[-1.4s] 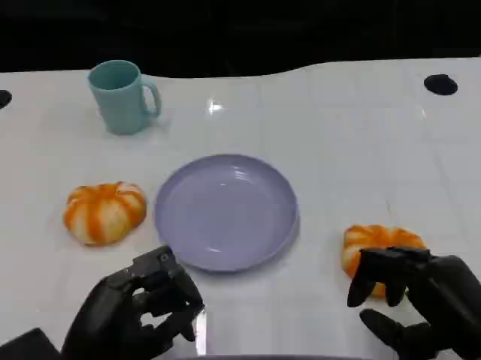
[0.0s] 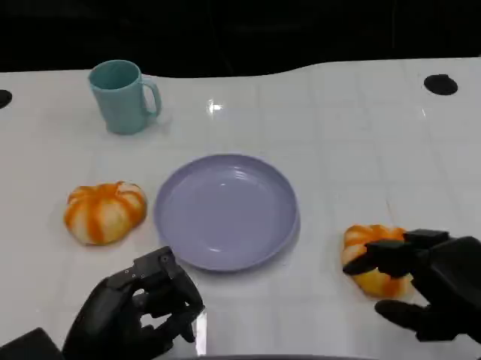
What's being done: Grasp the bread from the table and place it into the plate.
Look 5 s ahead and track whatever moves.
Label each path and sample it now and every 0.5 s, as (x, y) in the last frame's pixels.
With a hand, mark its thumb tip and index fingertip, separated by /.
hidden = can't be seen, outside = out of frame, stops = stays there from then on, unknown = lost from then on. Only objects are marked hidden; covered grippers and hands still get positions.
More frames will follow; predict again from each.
orange striped bread bun: (383, 260) (383, 260) (383, 260) (379, 254) (361, 235) (339, 212) (301, 199) (252, 192) (229, 210) (223, 221) (219, 229)
left black robot hand: (201, 307)/(197, 301) (203, 304)/(198, 300) (205, 304)/(200, 299) (206, 306)/(201, 302) (208, 307)/(203, 303) (209, 308)/(205, 303) (211, 310)/(207, 306) (214, 314)/(209, 310) stops
right black robot hand: (377, 306)/(345, 270) (390, 310)/(354, 229) (390, 312)/(353, 225) (377, 297)/(346, 227) (356, 273)/(331, 216) (333, 247)/(314, 203) (295, 231)/(277, 192) (247, 223)/(226, 183) (236, 222)/(210, 167) (258, 239)/(231, 173) (285, 259)/(258, 184)

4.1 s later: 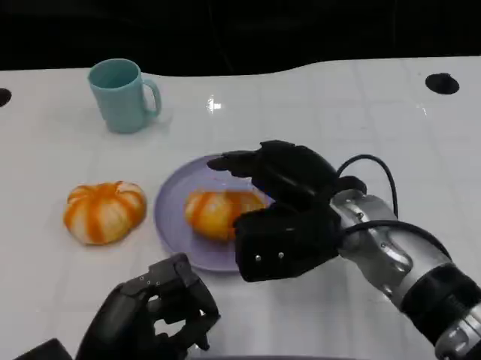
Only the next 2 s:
orange striped bread bun: (225, 214) (222, 223) (219, 231) stops
left black robot hand: (218, 317)/(213, 312) (218, 314)/(212, 310) (217, 312)/(212, 308) (214, 309)/(209, 304) (212, 307)/(207, 302)
right black robot hand: (236, 223)/(209, 164) (263, 243)/(236, 175) (291, 263)/(263, 186) (338, 278)/(318, 265) (356, 310)/(343, 306)

